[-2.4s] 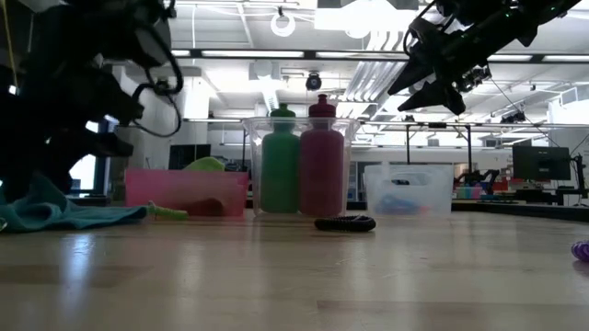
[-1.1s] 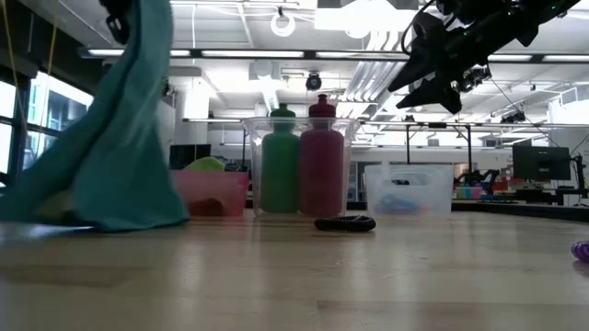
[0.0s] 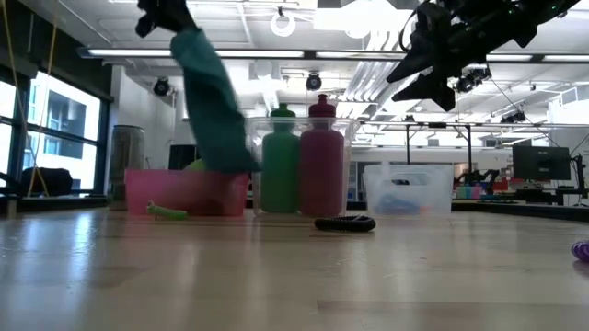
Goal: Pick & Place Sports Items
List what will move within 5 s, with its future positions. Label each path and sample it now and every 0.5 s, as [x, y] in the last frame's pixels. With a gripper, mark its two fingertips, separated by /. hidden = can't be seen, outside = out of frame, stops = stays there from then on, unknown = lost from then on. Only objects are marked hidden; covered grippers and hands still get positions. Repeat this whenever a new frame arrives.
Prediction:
teal cloth: [214, 112] [212, 134] [210, 155] [208, 173] [208, 179] [208, 176] [208, 172] stops
robot's left gripper: [201, 33]/[201, 33] [216, 72]/[216, 72] [212, 117]/[212, 117] [216, 142]/[216, 142] [216, 161]/[216, 161] [217, 152]/[218, 148] [217, 124]/[218, 118] [224, 79]/[224, 67] [243, 55]/[246, 39] [262, 15]/outside outside
robot's right gripper: [387, 82]/[392, 99] [386, 85]/[392, 101] [386, 85]/[392, 101] [386, 84]/[392, 101] [386, 86]/[393, 102] [386, 86]/[393, 102] [386, 86]/[393, 102] [383, 76]/[388, 93] [388, 30]/[388, 52] outside/[404, 11] outside

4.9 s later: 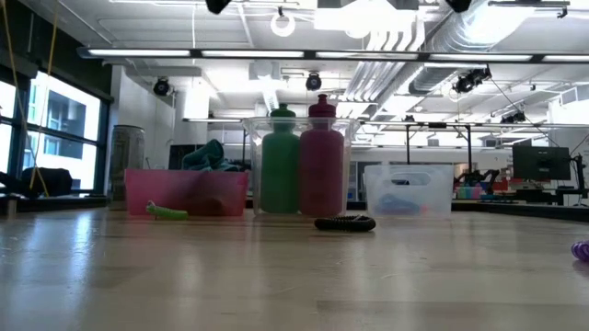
black coil wristband: [345, 223] [345, 223] [345, 223] [345, 223] [345, 223] [345, 223] [345, 223] [344, 224] [342, 224] [384, 224] [387, 144]
robot's right gripper: outside outside outside/[414, 19] [386, 90]/[381, 107] [359, 135]/[358, 146] [345, 185]/[348, 189] [332, 191]/[338, 194] [334, 223]/[338, 224] [337, 237]/[339, 237] [366, 220]/[366, 220] [384, 131]/[384, 131]

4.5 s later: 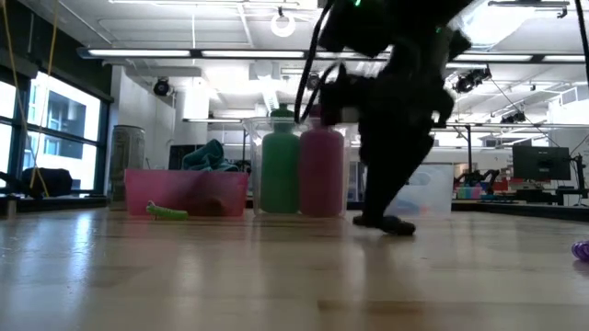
black coil wristband: [384, 224] [387, 144] [401, 117] [406, 119] [405, 142] [403, 192] [401, 202] stops
robot's right gripper: [366, 220]/[366, 220] [384, 131]/[384, 131] [403, 96]/[403, 96] [401, 111]/[401, 111] [401, 139]/[401, 140] [398, 148]/[401, 149] [395, 124]/[400, 128] [410, 49]/[410, 64] [437, 6]/[431, 29] outside outside

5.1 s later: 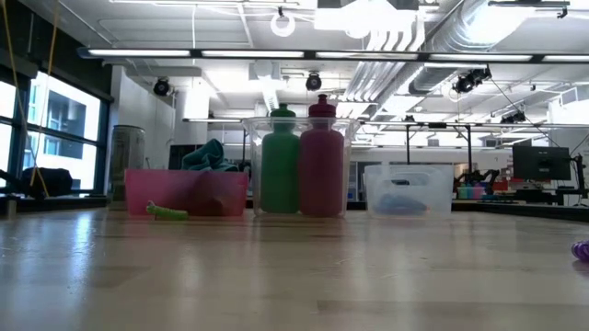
purple coil wristband: [582, 251] [582, 251] [582, 251] [582, 251] [582, 250] [582, 241] [581, 230] [573, 169] [530, 116] [480, 68] [436, 72]
robot's right gripper: outside outside outside outside outside outside outside outside [529, 102]/[528, 104] [472, 65]/[472, 67] [428, 76]/[428, 77]

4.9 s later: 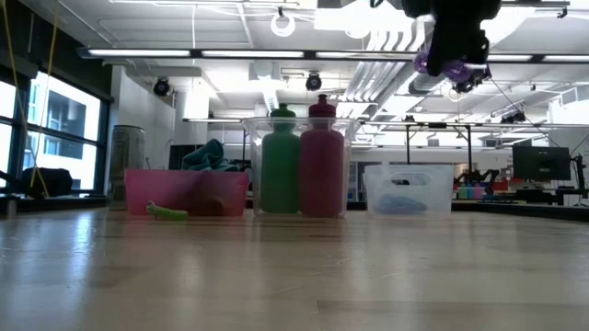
purple coil wristband: [442, 67] [415, 90] [403, 106] [398, 129] [399, 150] [401, 182] [403, 200] stops
robot's right gripper: [433, 72]/[433, 73] [407, 92]/[407, 93] [396, 108]/[397, 109] [391, 135]/[392, 136] [390, 139]/[393, 141] [388, 133]/[394, 136] [393, 88]/[398, 95] [401, 24]/[402, 37] outside outside outside

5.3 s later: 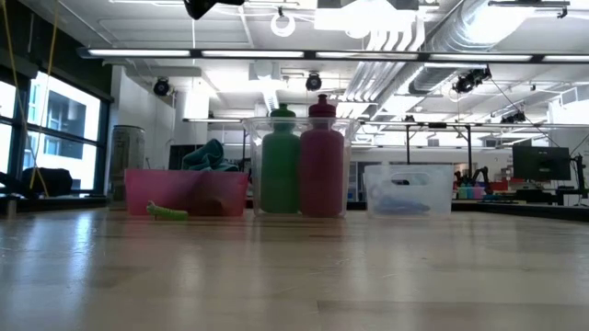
robot's right gripper: outside outside outside outside outside outside outside outside [523, 33]/[523, 33] [457, 31]/[457, 31] [422, 61]/[422, 61]

